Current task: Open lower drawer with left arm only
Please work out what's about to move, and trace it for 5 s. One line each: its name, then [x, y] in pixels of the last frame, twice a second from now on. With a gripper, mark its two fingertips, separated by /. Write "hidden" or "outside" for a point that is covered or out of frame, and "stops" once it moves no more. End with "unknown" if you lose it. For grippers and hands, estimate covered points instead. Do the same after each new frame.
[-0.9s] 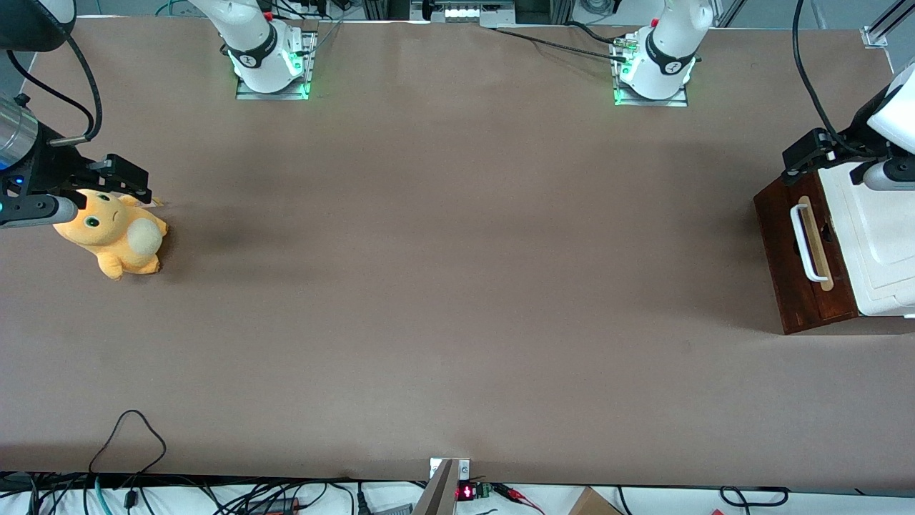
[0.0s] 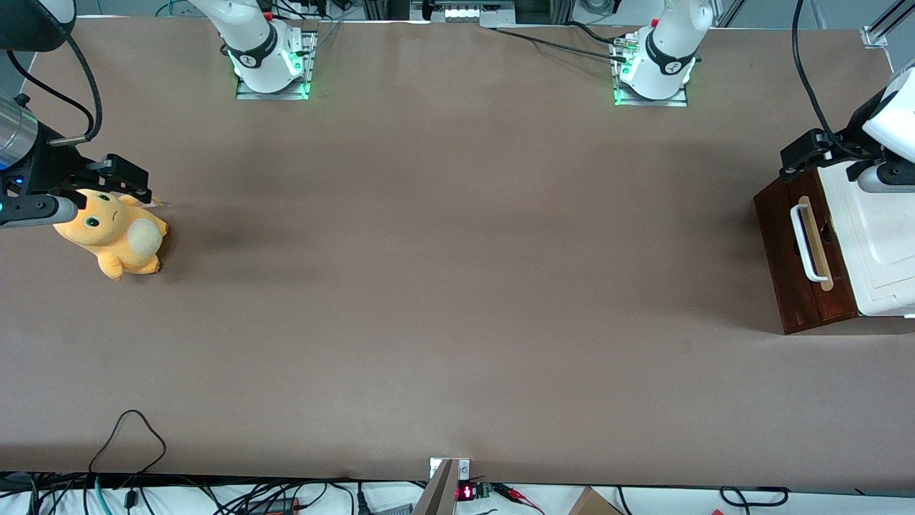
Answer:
gripper: [783, 177]/[846, 177] [788, 190]/[856, 184] [790, 219]/[852, 208] [760, 215]/[803, 199] [760, 211]/[793, 197] [779, 220]/[808, 211] [787, 230]/[816, 222] [793, 237]/[819, 230] [796, 239]/[818, 234] [801, 241]/[821, 236] [804, 241]/[820, 238]

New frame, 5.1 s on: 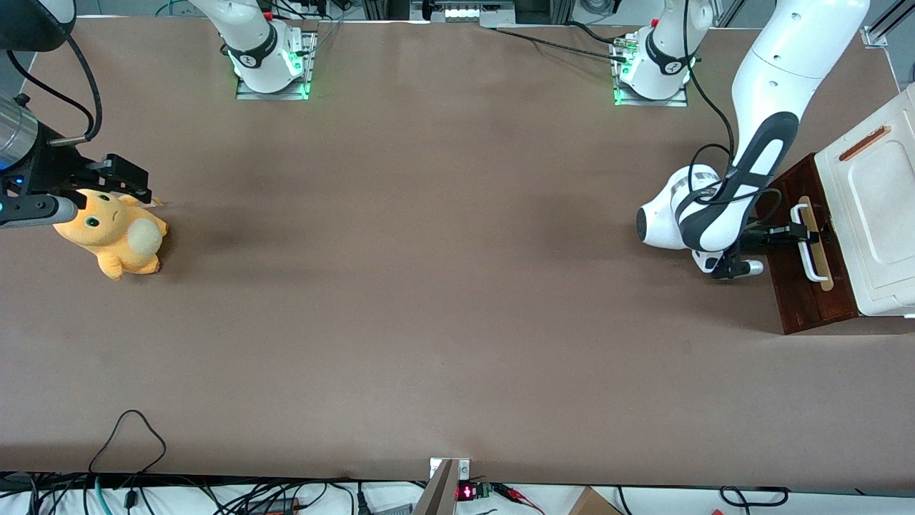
wooden lower drawer with white handle: [849, 243] [849, 243] [849, 243] [839, 245] [827, 246] [815, 247] [805, 248] stops
gripper: [805, 242]/[820, 238] [808, 241]/[820, 238] [812, 241]/[819, 239] [800, 243]/[807, 241] [763, 246]/[770, 244] [745, 251]/[765, 246] [715, 251]/[760, 241] [708, 214]/[764, 208] [736, 191]/[793, 190] stops

